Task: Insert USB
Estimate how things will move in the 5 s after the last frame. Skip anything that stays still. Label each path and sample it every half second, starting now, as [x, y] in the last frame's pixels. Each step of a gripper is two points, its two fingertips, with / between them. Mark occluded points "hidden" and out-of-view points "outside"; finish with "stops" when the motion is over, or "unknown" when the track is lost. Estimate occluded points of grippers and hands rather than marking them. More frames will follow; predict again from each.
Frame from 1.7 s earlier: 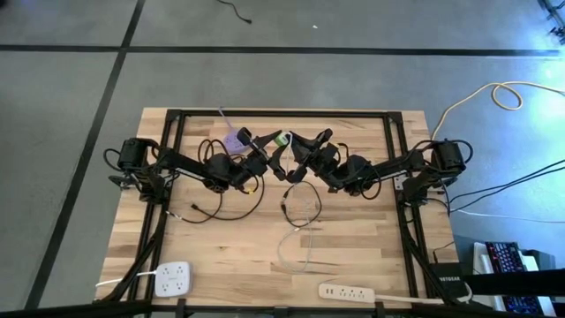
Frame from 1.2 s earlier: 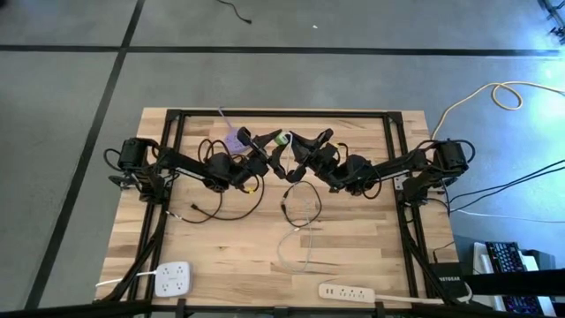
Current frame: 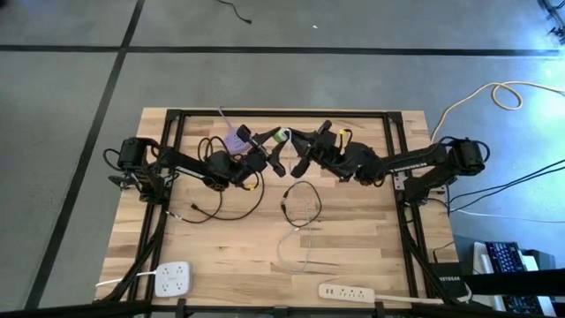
green USB charger: [281, 135] [279, 135] [279, 135] [280, 137] [282, 139] [282, 140] [286, 150] [291, 174] [288, 189] [286, 193] [285, 193]
white USB cable: [296, 219] [295, 219] [295, 219] [295, 219] [296, 220] [296, 221] [296, 224] [297, 232] stops
robot's left gripper: [283, 132]/[289, 138] [283, 133]/[289, 140] [282, 134]/[288, 140] [282, 134]/[288, 141] [283, 135]/[288, 141] [283, 134]/[288, 140] [285, 136]/[290, 142] [295, 168]/[297, 175] [291, 185]/[291, 192] stops
robot's right gripper: [284, 133]/[284, 133] [282, 134]/[282, 134] [283, 131]/[284, 131] [282, 134]/[283, 133] [284, 134]/[287, 130] [280, 144]/[287, 130] [294, 158]/[302, 135] [316, 181]/[317, 166] [327, 213]/[325, 203] [308, 203]/[309, 196] [305, 203]/[305, 196]

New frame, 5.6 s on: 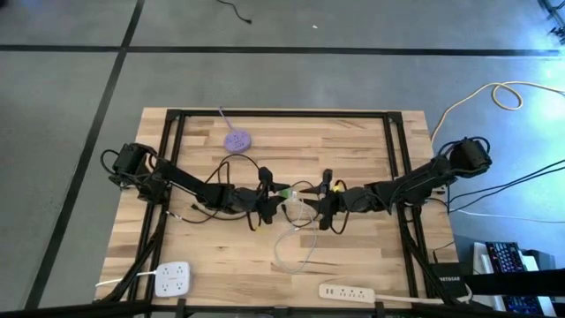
white USB cable: [297, 234] [297, 233] [297, 233] [297, 233] [297, 234] [297, 234] [297, 235] [297, 235] [297, 237] [298, 241] [300, 248]
robot's left gripper: [290, 186]/[290, 193] [290, 186]/[290, 192] [290, 185]/[290, 191] [290, 184]/[290, 191] [291, 188]/[291, 194] [293, 190]/[293, 197] [294, 191]/[293, 197] [294, 192]/[293, 199] [295, 192]/[295, 199] [296, 196]/[297, 204] [297, 199]/[297, 206]
robot's right gripper: [299, 200]/[299, 193] [295, 198]/[296, 192] [296, 196]/[297, 191] [297, 195]/[297, 194] [297, 196]/[297, 195] [296, 199]/[296, 198] [294, 197]/[294, 195] [294, 201]/[294, 200] [290, 198]/[290, 197] [289, 202]/[289, 201] [289, 203]/[289, 202]

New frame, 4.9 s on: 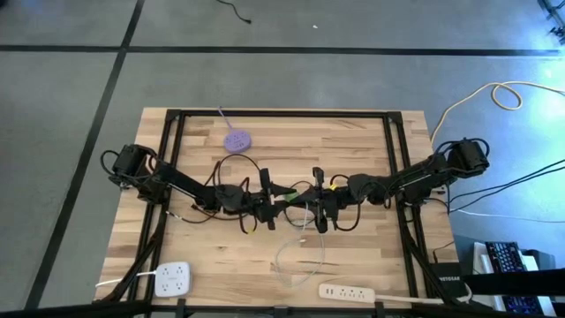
robot's left gripper: [297, 198]/[297, 205] [297, 198]/[297, 206] [297, 198]/[297, 205] [297, 196]/[297, 203] [297, 194]/[298, 201] [297, 192]/[298, 199] [296, 186]/[297, 193] [294, 177]/[295, 184] [291, 186]/[291, 193] stops
robot's right gripper: [288, 200]/[288, 199] [288, 202]/[288, 202] [289, 203]/[288, 202] [288, 199]/[288, 198] [288, 197]/[288, 196] [287, 194]/[287, 194] [288, 189]/[288, 188] [291, 202]/[289, 186] [304, 195]/[304, 183] [300, 192]/[300, 192] [299, 196]/[299, 189]

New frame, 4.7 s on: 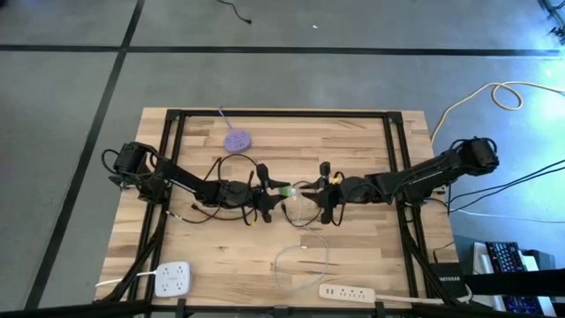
robot's right gripper: [300, 193]/[299, 188] [295, 198]/[295, 193] [293, 192]/[293, 190] [296, 196]/[295, 187] [296, 194]/[296, 193] [296, 195]/[296, 189] [296, 195]/[296, 192] [295, 196]/[294, 193] [292, 195]/[292, 192] [298, 198]/[297, 190] [304, 206]/[302, 193]

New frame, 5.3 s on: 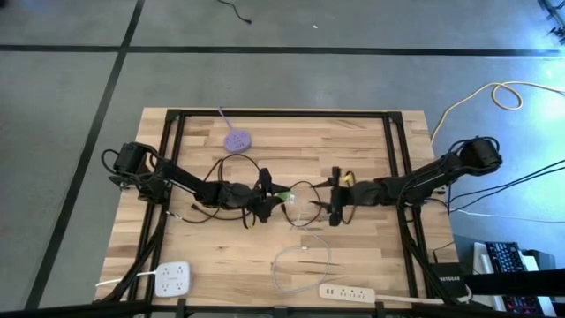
green USB charger: [285, 195] [290, 194] [289, 184] [289, 184] [290, 183] [291, 183] [291, 182] [291, 181] [290, 179] [315, 180] [334, 202]
robot's left gripper: [290, 191]/[290, 197] [295, 189]/[294, 194] [295, 179]/[295, 184] [293, 179]/[293, 183] [293, 178]/[293, 184] [293, 179]/[293, 184] [294, 181]/[294, 186] [293, 177]/[293, 185] [288, 167]/[290, 181] [284, 182]/[285, 201] [283, 190]/[284, 209]
robot's right gripper: [309, 202]/[309, 189] [297, 201]/[299, 184] [282, 197]/[287, 177] [281, 191]/[286, 176] [282, 188]/[286, 178] [282, 185]/[286, 176] [281, 184]/[285, 176] [281, 184]/[283, 178] [286, 183]/[289, 176] [309, 184]/[311, 177] [334, 208]/[335, 200]

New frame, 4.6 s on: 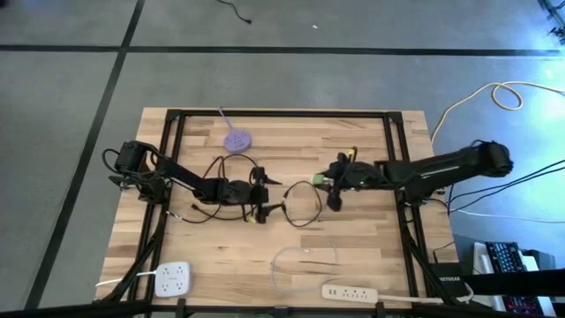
green USB charger: [319, 180] [336, 206] hidden hidden hidden hidden hidden hidden hidden hidden hidden
white USB cable: [309, 254] [307, 263] [306, 267] [310, 259] stops
robot's left gripper: [283, 185]/[284, 204] [283, 191]/[284, 209] [280, 202]/[281, 220] [279, 205]/[280, 223] [277, 203]/[278, 221] stops
robot's right gripper: [314, 186]/[316, 179] [336, 214]/[335, 206] [354, 284]/[353, 274] outside/[357, 313] [350, 306]/[349, 297] [351, 304]/[350, 295] [352, 305]/[351, 295] [357, 299]/[356, 290] stops

